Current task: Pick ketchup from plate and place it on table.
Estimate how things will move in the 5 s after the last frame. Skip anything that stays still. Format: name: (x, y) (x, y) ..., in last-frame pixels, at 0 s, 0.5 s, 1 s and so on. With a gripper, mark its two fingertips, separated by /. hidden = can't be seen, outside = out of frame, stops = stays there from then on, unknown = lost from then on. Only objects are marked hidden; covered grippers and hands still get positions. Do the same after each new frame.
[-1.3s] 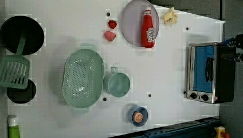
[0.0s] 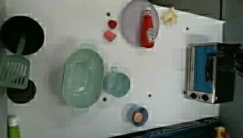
red ketchup bottle: (148, 30) (148, 30) (148, 30) (147, 29) (146, 28) (145, 26) (147, 25) (151, 24) (182, 28) (211, 38) (180, 60)
black robot gripper: (207, 55)/(219, 69) (181, 51)/(194, 60) (166, 44)/(179, 50) (156, 40)/(166, 44) (147, 40)/(154, 40) (140, 39)/(145, 37) (141, 37)/(146, 36) (145, 37)/(149, 35) (173, 42)/(181, 41) (199, 52)/(210, 54) (172, 71)/(181, 71)

